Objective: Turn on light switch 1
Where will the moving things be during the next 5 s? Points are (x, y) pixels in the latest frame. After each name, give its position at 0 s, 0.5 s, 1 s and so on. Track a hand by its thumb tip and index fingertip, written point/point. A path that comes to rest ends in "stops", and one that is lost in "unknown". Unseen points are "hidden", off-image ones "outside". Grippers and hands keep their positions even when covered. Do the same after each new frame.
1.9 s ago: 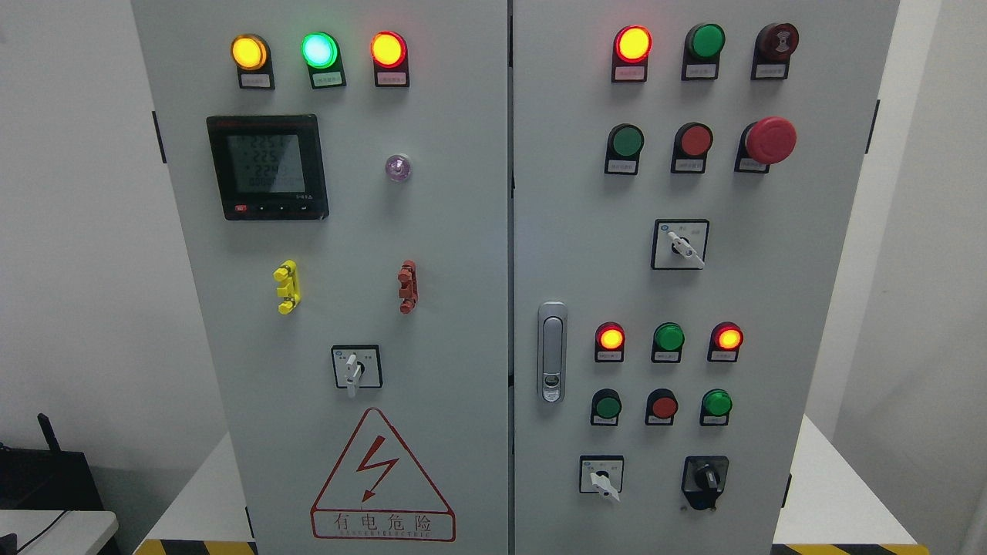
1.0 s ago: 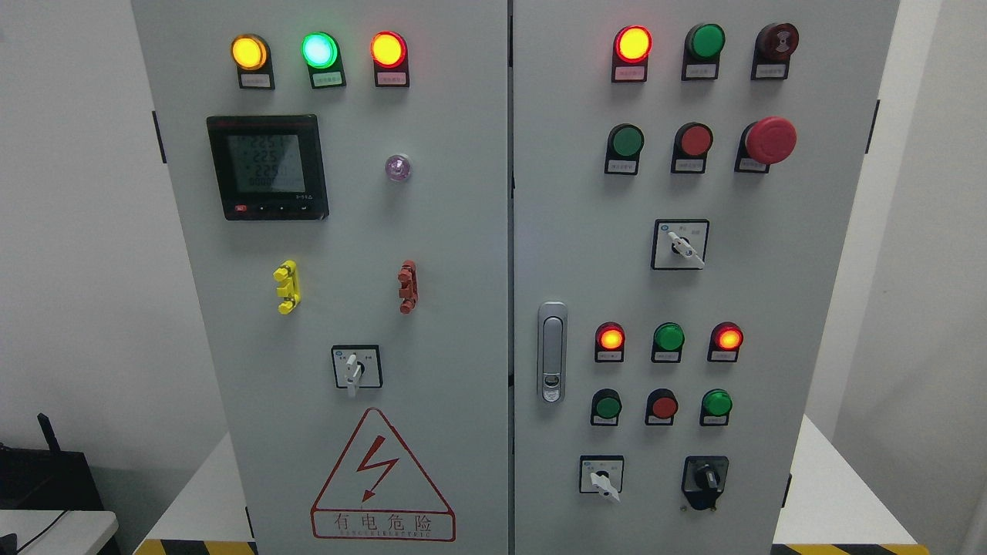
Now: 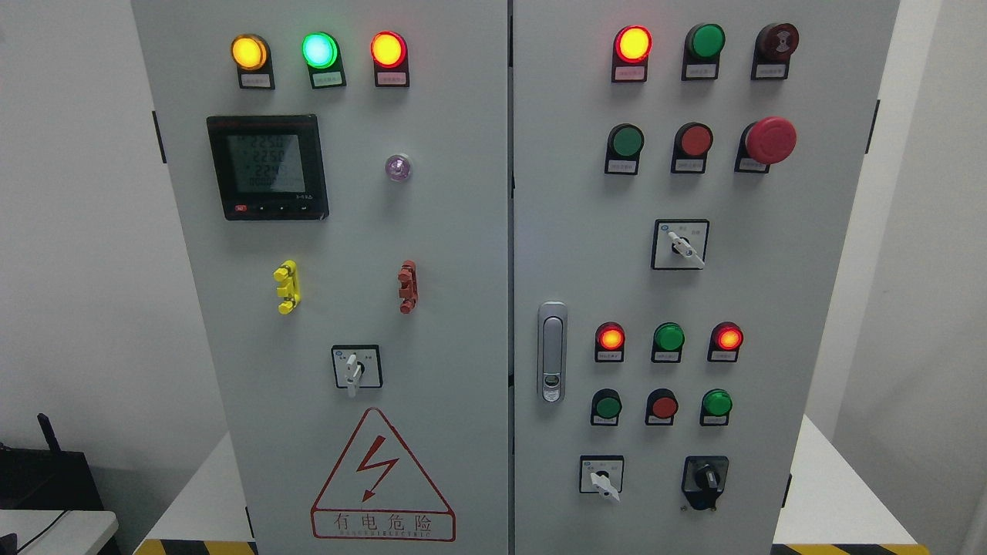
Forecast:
left robot hand: outside outside outside outside outside outside outside (198, 483)/(214, 465) (255, 443)/(254, 437) (299, 426)/(288, 427) (321, 417)/(306, 421)

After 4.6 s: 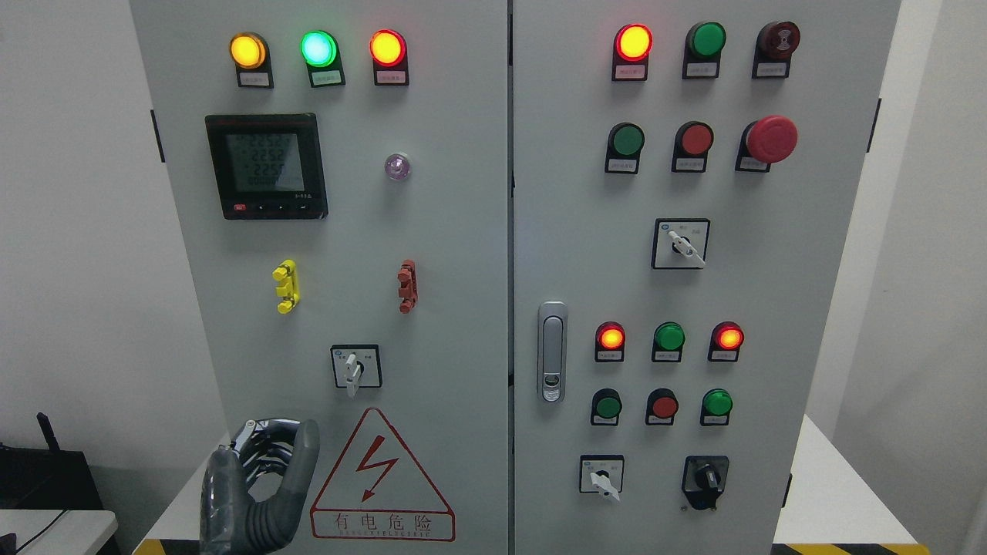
left robot hand: (308, 424)/(296, 426) (325, 415)/(309, 420) (341, 406)/(323, 414) (350, 392)/(331, 402) (356, 388)/(334, 397) (361, 383)/(341, 391) (364, 377)/(345, 388) (368, 374)/(349, 386) (369, 370)/(349, 382) (366, 365)/(344, 378) (362, 364)/(344, 379)

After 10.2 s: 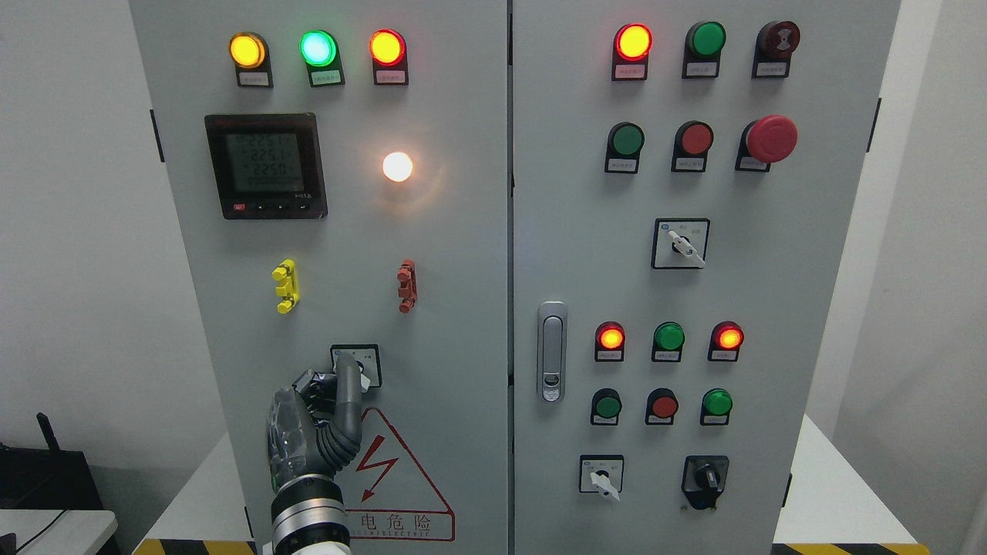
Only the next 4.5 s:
left robot hand: (345, 359)/(341, 378) (354, 356)/(339, 377) (355, 358)/(339, 382) (347, 391)/(335, 412) (332, 468)/(323, 470) (322, 515)/(316, 506) outside outside outside outside

